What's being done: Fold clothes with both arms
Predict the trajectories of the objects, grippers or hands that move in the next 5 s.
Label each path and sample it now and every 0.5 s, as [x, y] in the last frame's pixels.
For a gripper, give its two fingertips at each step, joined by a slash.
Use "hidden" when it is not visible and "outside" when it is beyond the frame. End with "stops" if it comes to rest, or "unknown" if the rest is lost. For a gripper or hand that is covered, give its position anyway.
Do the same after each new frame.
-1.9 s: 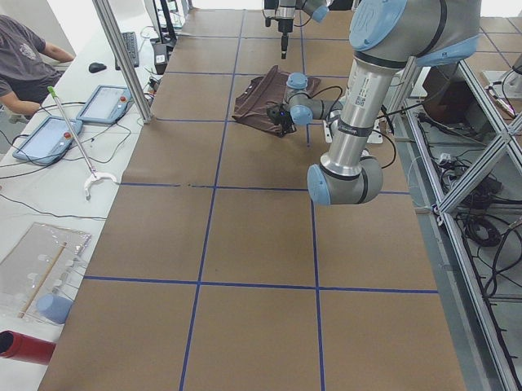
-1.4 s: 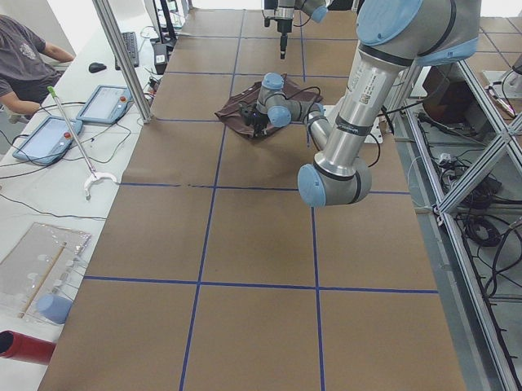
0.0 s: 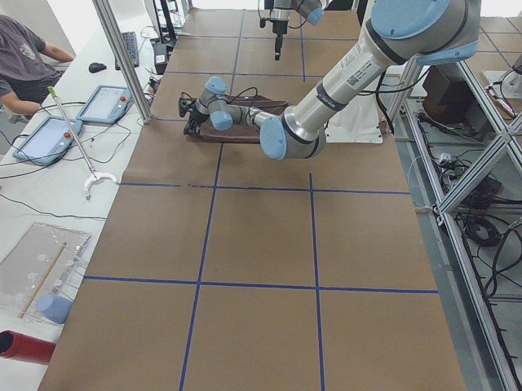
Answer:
robot's left gripper: [189, 134]/[189, 133] [182, 137]/[181, 125] [196, 131]/[196, 116] [216, 120]/[216, 105] [219, 120]/[219, 104] [219, 121]/[220, 105] [221, 122]/[221, 106] stops
robot's right gripper: [277, 61]/[278, 58] [275, 65]/[276, 60] [274, 83]/[276, 74] [277, 104]/[278, 92] [278, 108]/[279, 95] [279, 107]/[280, 94] [280, 105]/[280, 92] [276, 100]/[277, 87] [276, 98]/[276, 85] [280, 103]/[279, 90] [284, 105]/[282, 92]

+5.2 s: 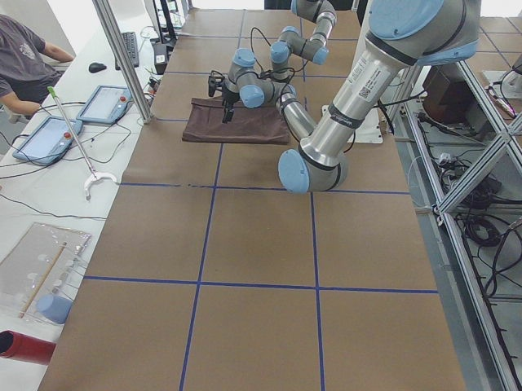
robot's left gripper: [224, 122]/[224, 107] [224, 123]/[224, 107] [224, 122]/[224, 107] [224, 122]/[224, 106] [225, 122]/[224, 106] [226, 122]/[226, 106] [240, 129]/[239, 112] [242, 123]/[241, 106] [243, 119]/[242, 101] stops
robot's right gripper: [284, 106]/[283, 93] [285, 106]/[283, 93] [284, 105]/[282, 92] [280, 100]/[279, 87] [279, 88]/[278, 75] [265, 88]/[265, 76] [258, 89]/[257, 79] [241, 98]/[240, 87] [239, 101]/[237, 89] stops

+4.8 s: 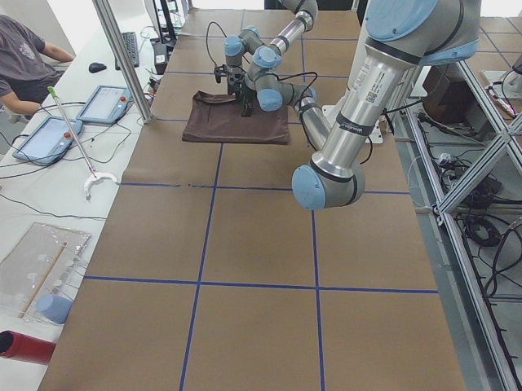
robot's left gripper: [243, 116]/[242, 98] [243, 116]/[243, 98] [244, 116]/[243, 98] [257, 129]/[252, 112] [282, 144]/[274, 130] [289, 145]/[281, 132] [287, 143]/[281, 133] [284, 138]/[284, 137] [286, 129]/[286, 128] stops
robot's right gripper: [239, 102]/[237, 90] [236, 98]/[234, 86] [232, 90]/[231, 78] [240, 82]/[238, 71] [258, 78]/[258, 69] [262, 78]/[261, 70] [262, 78]/[261, 70] [262, 78]/[262, 70] [268, 84]/[271, 76] [280, 97]/[287, 89] [280, 101]/[289, 92]

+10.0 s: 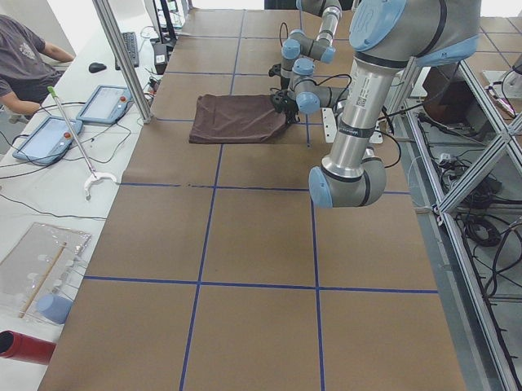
dark brown shirt: [240, 118] [240, 118] [241, 118] [241, 118] [241, 118] [245, 119] [257, 120] [256, 121] [250, 123] [246, 123] [244, 123]
robot's left gripper: [287, 125]/[287, 124] [287, 125]/[287, 124] [287, 125]/[287, 124] [287, 125]/[287, 124] [287, 124]/[287, 124] [293, 118]/[293, 117] [312, 112]/[311, 112] [299, 109]/[299, 109] [271, 115]/[270, 114] [251, 120]/[250, 120] [220, 136]/[216, 128]
robot's right gripper: [281, 107]/[292, 100] [282, 107]/[291, 101] [282, 107]/[290, 102] [284, 105]/[286, 104] [284, 104]/[284, 103] [288, 99]/[288, 98] [297, 95]/[297, 95] [282, 92]/[283, 91] [255, 95]/[256, 95] [238, 99]/[239, 98] [217, 99]/[224, 96]

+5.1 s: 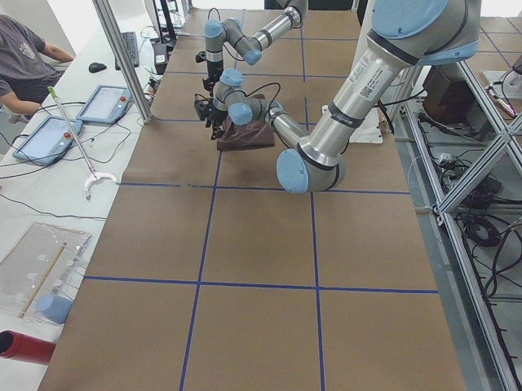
robot's left gripper: [214, 138]/[209, 129] [201, 144]/[197, 128] [202, 147]/[199, 130] [203, 149]/[200, 133] [201, 149]/[198, 132] [201, 149]/[198, 132] [201, 148]/[198, 132] [201, 148]/[198, 131] [200, 149]/[198, 131] [186, 175]/[192, 156] [165, 233]/[185, 215]
robot's right gripper: [213, 98]/[223, 93] [210, 91]/[223, 85] [235, 104]/[243, 92] [242, 118]/[246, 105] [241, 123]/[244, 109] [239, 122]/[242, 108] [232, 118]/[235, 104] [220, 109]/[223, 96] [205, 93]/[208, 81] [211, 53]/[213, 43] [238, 16]/[237, 8]

